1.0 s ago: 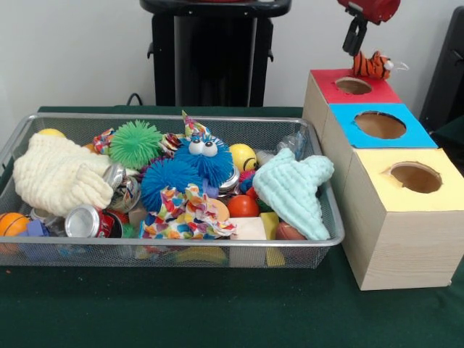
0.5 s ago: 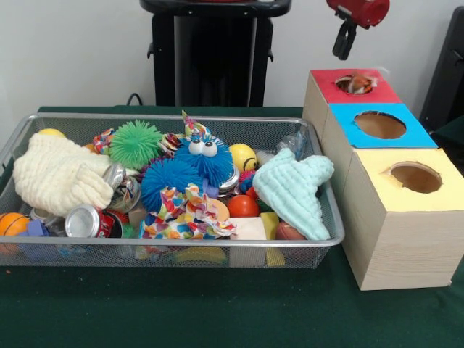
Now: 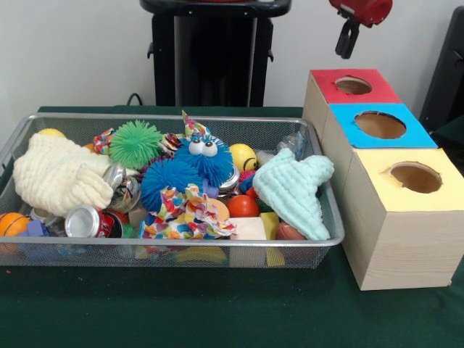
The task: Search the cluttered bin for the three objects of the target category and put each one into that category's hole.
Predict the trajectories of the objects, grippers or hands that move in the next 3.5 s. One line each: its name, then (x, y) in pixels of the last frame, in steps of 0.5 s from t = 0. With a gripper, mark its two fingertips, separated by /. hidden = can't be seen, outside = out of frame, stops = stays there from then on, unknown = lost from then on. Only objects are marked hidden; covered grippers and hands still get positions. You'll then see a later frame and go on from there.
gripper: (338, 54)/(338, 54) (342, 51)/(342, 51) (305, 51)/(305, 51) (241, 49)/(241, 49) (195, 52)/(195, 52) (165, 63)/(165, 63) (129, 92)/(129, 92) (152, 104)/(152, 104)

